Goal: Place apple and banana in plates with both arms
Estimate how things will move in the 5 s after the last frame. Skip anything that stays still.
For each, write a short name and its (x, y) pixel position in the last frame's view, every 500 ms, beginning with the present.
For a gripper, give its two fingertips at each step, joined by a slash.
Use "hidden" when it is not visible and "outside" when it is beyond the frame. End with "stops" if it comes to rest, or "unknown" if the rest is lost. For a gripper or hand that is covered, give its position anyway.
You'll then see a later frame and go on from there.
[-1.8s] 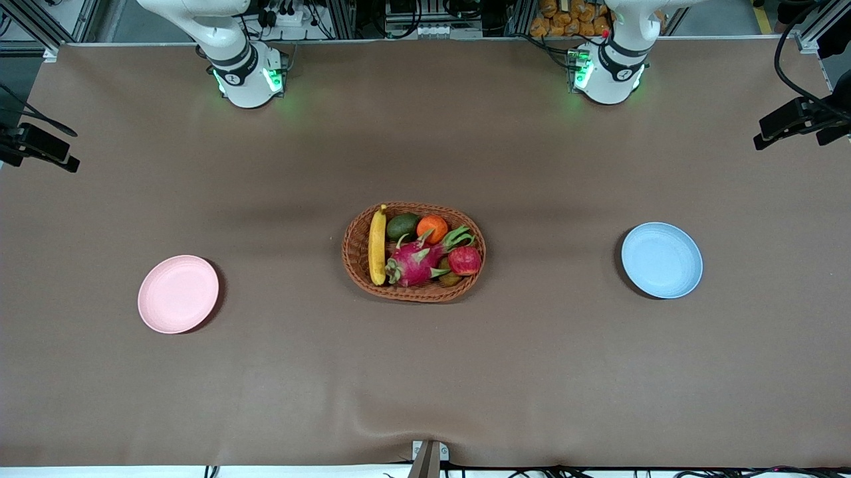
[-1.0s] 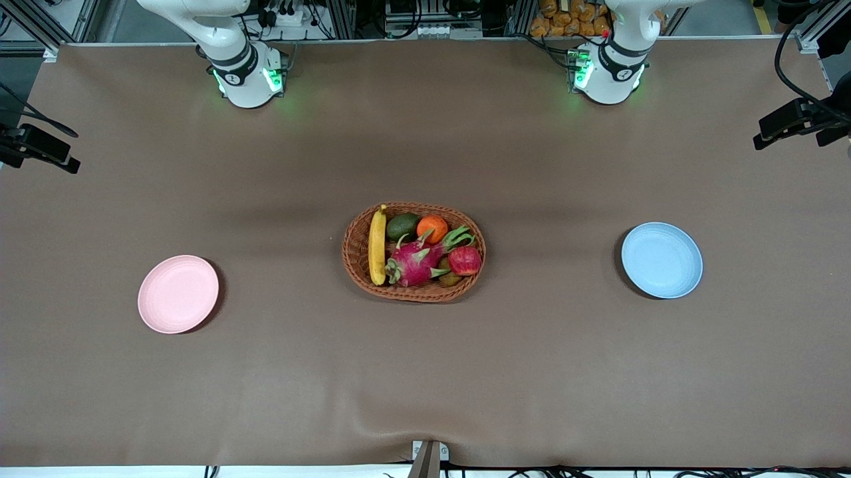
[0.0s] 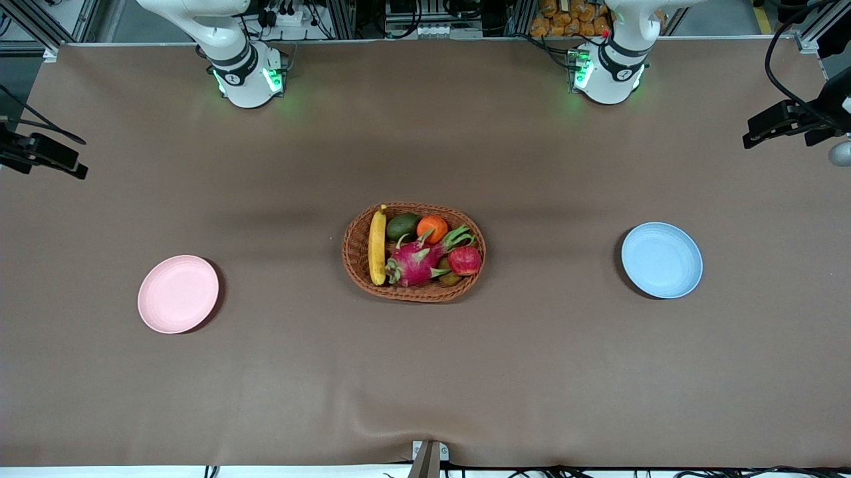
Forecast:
red apple: (465, 260) (465, 260) (465, 260) (465, 260) (465, 260) (465, 260) (464, 260) (463, 259) (468, 256) (523, 248) (577, 241)
robot's left gripper: (747, 144)/(804, 141) (701, 158)/(756, 153) (589, 203)/(632, 186) (517, 244)/(545, 215) (487, 259)/(496, 222) (479, 266)/(477, 228) (471, 269)/(463, 232) (469, 272)/(462, 236) (464, 269)/(459, 244) (485, 267)/(481, 240) (571, 256)/(573, 226)
robot's right gripper: (33, 169)/(84, 174) (116, 206)/(158, 205) (226, 225)/(269, 212) (310, 225)/(351, 213) (253, 240)/(295, 237) (201, 232)/(244, 231) (213, 234)/(255, 232) (219, 237)/(260, 234) stops

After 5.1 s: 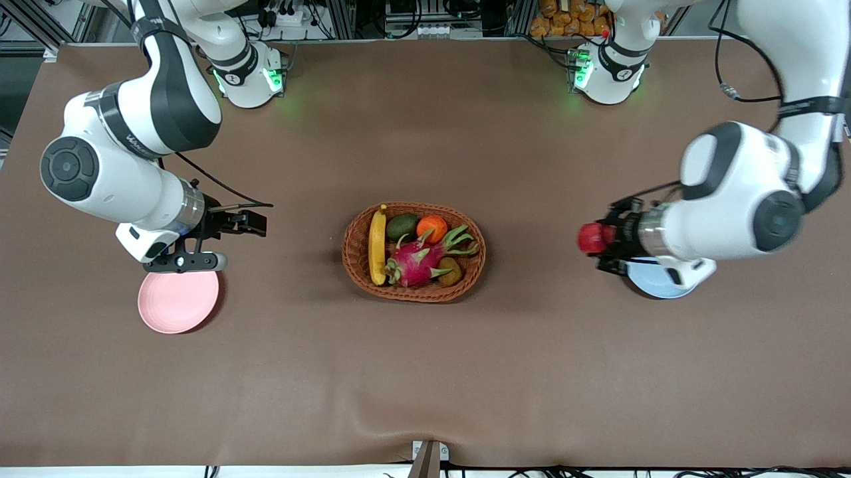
red apple: (593, 239) (662, 243) (662, 251) (652, 256) (653, 256) hidden hidden hidden hidden (687, 256) (687, 256)
robot's left gripper: (593, 255)/(599, 226) (658, 258)/(669, 232) (657, 267)/(670, 243) (644, 269)/(658, 248) (645, 268)/(660, 249) (659, 264)/(676, 244) (662, 259)/(681, 241) (659, 264)/(686, 237) (654, 268)/(687, 241) (685, 246)/(729, 224) (791, 190)/outside
robot's right gripper: (220, 234)/(262, 231) (236, 228)/(279, 223) (297, 224)/(338, 216) (350, 210)/(387, 203) (366, 202)/(401, 200) (369, 211)/(400, 209) (372, 212)/(395, 210) (372, 211)/(388, 210) (370, 214)/(386, 213) stops

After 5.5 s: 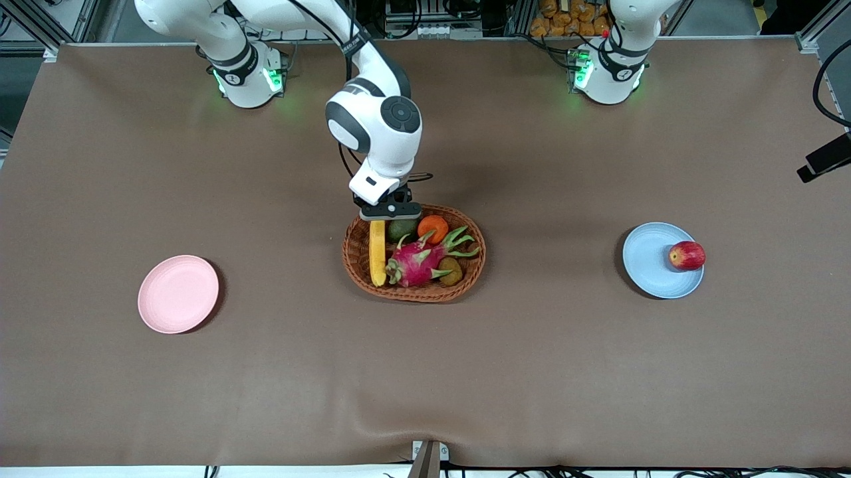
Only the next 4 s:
yellow banana: (378, 246) (369, 239) (310, 261) (238, 280) (210, 284) (189, 286) (169, 288) stops
robot's left gripper: (803, 177)/outside (777, 176)/(834, 163) (779, 177)/(835, 162) (779, 177)/(835, 162) (776, 176)/(833, 163) (770, 168)/(829, 155) (758, 144)/(818, 132) (745, 135)/(803, 125) (743, 135)/(801, 125)
robot's right gripper: (374, 215)/(381, 214) (367, 204)/(374, 204) (315, 219)/(323, 220) (241, 240)/(249, 241) (184, 242)/(191, 243) (163, 257)/(170, 257) (146, 266)/(176, 267) (102, 243)/(147, 246) (54, 195)/(103, 195)

